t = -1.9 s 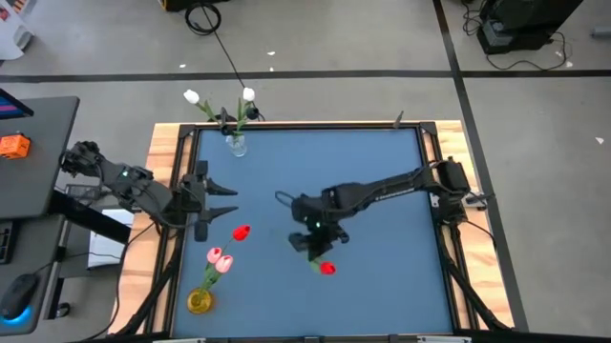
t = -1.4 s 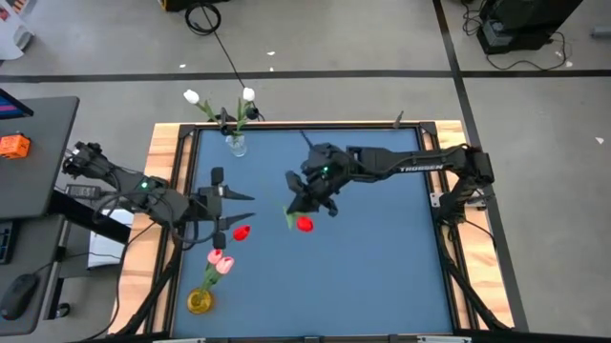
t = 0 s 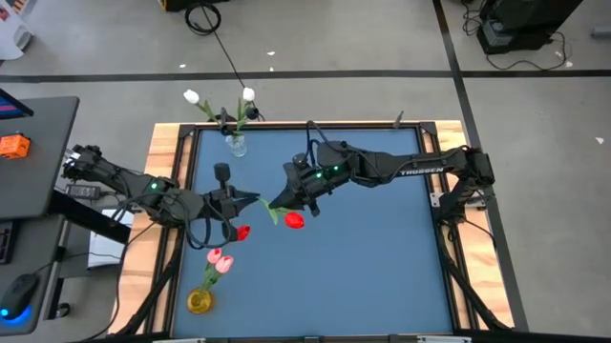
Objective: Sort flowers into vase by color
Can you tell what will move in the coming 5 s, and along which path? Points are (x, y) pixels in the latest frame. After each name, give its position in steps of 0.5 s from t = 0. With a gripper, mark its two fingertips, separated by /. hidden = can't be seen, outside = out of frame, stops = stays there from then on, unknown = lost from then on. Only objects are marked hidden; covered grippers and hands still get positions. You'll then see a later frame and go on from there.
red tulip with green stem: (277, 209) (258, 193) (240, 178) (233, 165) (240, 163) (241, 163) (241, 162) (221, 181) (202, 201) (183, 220) (158, 245)
robot's left gripper: (260, 194)/(260, 196) (248, 187)/(248, 187) (231, 186)/(232, 187) (230, 180)/(230, 180) (236, 181)/(236, 181) (236, 180)/(236, 181) (236, 181)/(236, 181) (239, 182)/(239, 183) (222, 178)/(222, 178) (195, 229)/(195, 229) (169, 259)/(169, 260)
robot's right gripper: (270, 207)/(271, 208) (272, 179)/(275, 182) (318, 142)/(323, 139) (364, 146)/(370, 138) (382, 152)/(385, 148) (392, 173)/(392, 171) (388, 187)/(388, 186) stops

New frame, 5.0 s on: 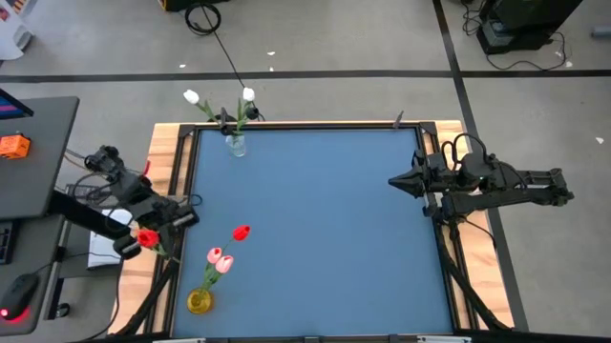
red tulip with green stem: (158, 245) (146, 280) (156, 299) (166, 298) (181, 288) (182, 285) (184, 283) (187, 274) (186, 266) (197, 267) (197, 267)
robot's left gripper: (169, 259)/(169, 260) (163, 290)/(163, 290) (170, 303)/(169, 304) (179, 307)/(178, 307) (186, 297)/(179, 301) (187, 292)/(170, 299) (184, 288)/(161, 301) (197, 292)/(176, 304) (193, 272)/(175, 285) (199, 227)/(187, 243) (202, 186)/(199, 200)

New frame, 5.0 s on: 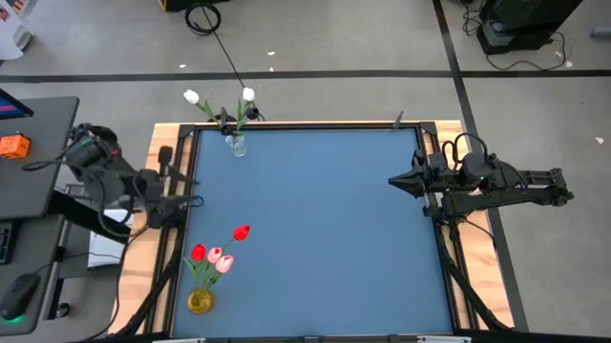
robot's left gripper: (202, 186)/(199, 200) (249, 201)/(247, 215) (273, 170)/(273, 174) (265, 168)/(265, 168) (247, 181)/(247, 181) (237, 180)/(237, 181) (243, 190)/(243, 191) (245, 196)/(245, 197) (244, 191)/(244, 191) (245, 191)/(245, 191) (236, 191)/(236, 191)
robot's right gripper: (388, 182)/(388, 181) (388, 182)/(388, 181) (388, 182)/(388, 181) (388, 181)/(388, 180) (383, 156)/(383, 155) (350, 172)/(350, 171) (376, 172)/(376, 171) (377, 179)/(377, 178) (382, 177)/(382, 176) stops

